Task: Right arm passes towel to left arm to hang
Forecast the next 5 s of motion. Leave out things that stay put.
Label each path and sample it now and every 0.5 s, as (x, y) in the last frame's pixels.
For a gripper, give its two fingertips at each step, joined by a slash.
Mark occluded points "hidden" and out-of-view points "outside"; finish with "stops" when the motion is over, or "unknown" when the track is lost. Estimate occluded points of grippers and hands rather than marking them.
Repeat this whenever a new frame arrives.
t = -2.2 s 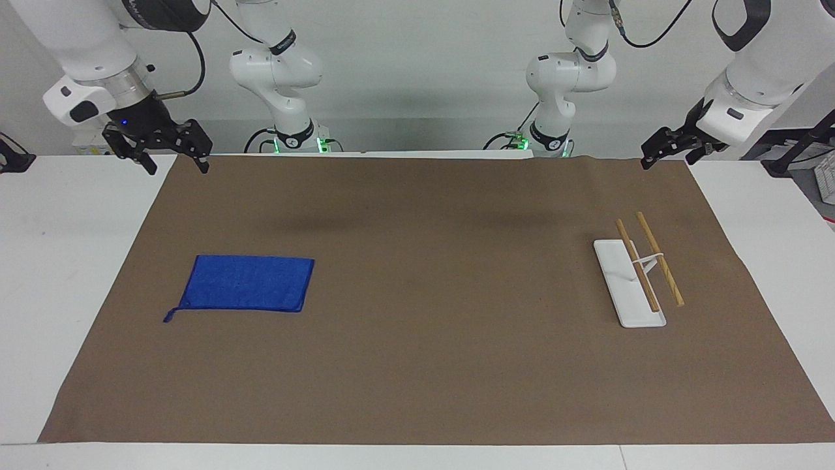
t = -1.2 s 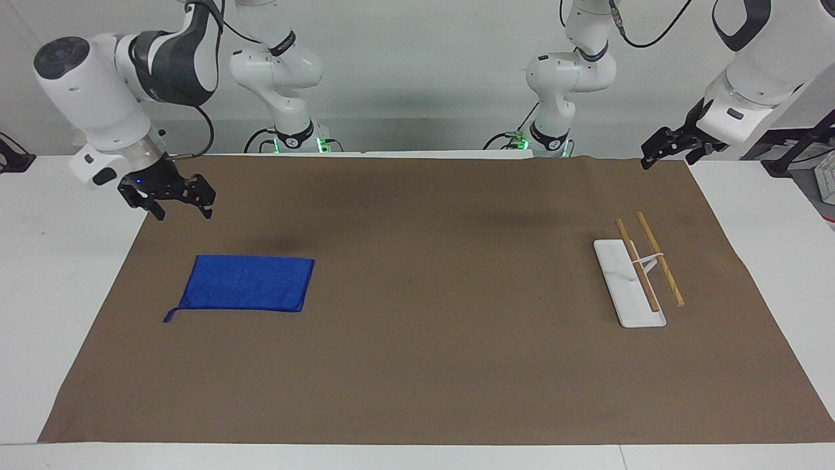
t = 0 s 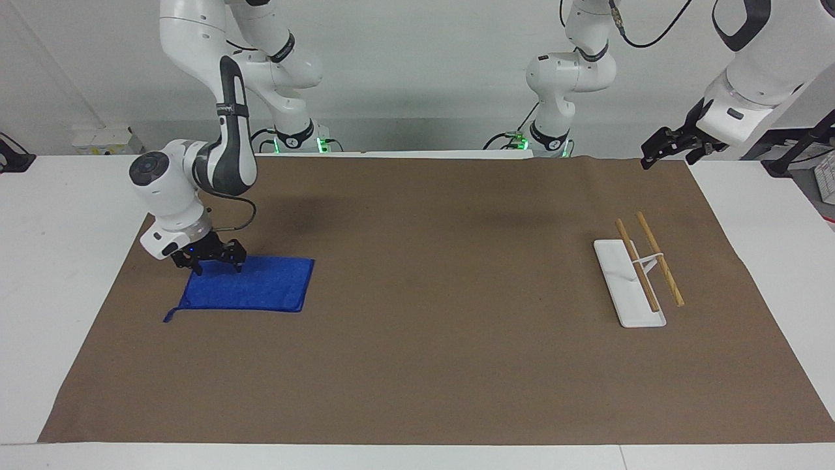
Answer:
blue towel: (247, 283) (247, 283) (246, 283) (247, 283) (266, 279) (327, 256) (423, 215) (502, 186) (536, 176) stops
robot's left gripper: (647, 165)/(688, 160) (647, 165)/(688, 160) (647, 165)/(688, 160) (647, 165)/(688, 160) (648, 173)/(683, 161) (623, 197)/(634, 174) (604, 203)/(594, 173) (581, 202)/(570, 173) (568, 199)/(558, 170) (564, 198)/(555, 173) (553, 190)/(551, 184)
robot's right gripper: (203, 275)/(239, 272) (209, 278)/(238, 276) (214, 280)/(237, 278) (225, 280)/(226, 280) (242, 269)/(244, 269) (314, 238)/(315, 238) (425, 201)/(426, 202) (511, 166)/(512, 166) (536, 159)/(537, 159) stops

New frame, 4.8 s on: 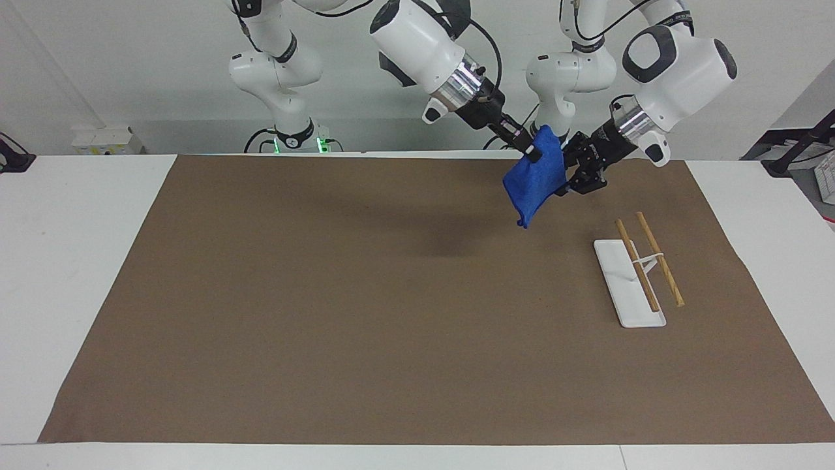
blue towel: (535, 178) (536, 178) (530, 203) (546, 232) (563, 241) (596, 241) (615, 242) (646, 248) (659, 251) (667, 256) (668, 257)
robot's left gripper: (558, 195)/(552, 178) (556, 190)/(556, 190) (561, 194)/(561, 193) (585, 207)/(584, 207) (603, 213)/(603, 213) (629, 220)/(629, 220) (639, 225)/(640, 224) (683, 231)/(683, 231) (709, 236)/(709, 236) (727, 239)/(727, 239) (727, 242)/(728, 242)
robot's right gripper: (536, 159)/(537, 160) (536, 159)/(537, 160) (534, 158)/(539, 162) (518, 156)/(543, 161) (460, 209)/(495, 202) (334, 232)/(371, 228) (227, 223)/(269, 224) (195, 191)/(242, 193) (193, 191)/(239, 193) (187, 191)/(233, 193) (186, 190)/(232, 193)

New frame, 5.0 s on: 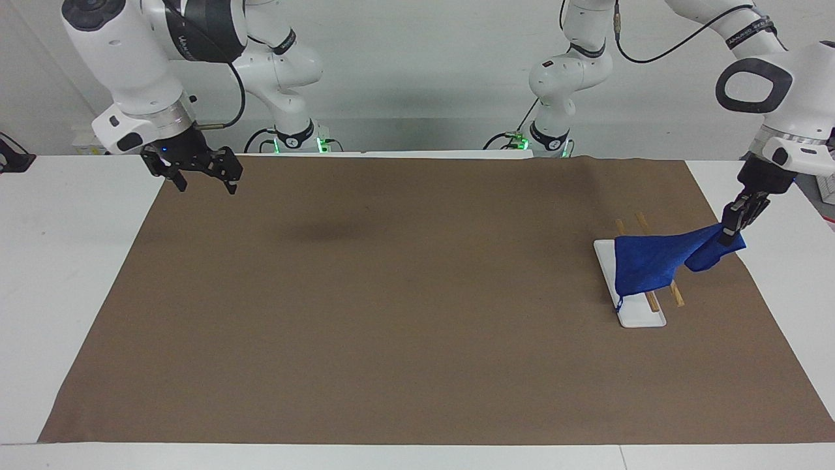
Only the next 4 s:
blue towel: (667, 257) (675, 257) (679, 261) (668, 265) (657, 272) (651, 275) stops
robot's left gripper: (726, 243)/(727, 242) (743, 245)/(743, 245) (743, 252)/(744, 251) (723, 251)/(727, 250) (720, 247)/(742, 240) (720, 220)/(757, 213) (690, 181)/(730, 178) (638, 163)/(680, 158) unknown

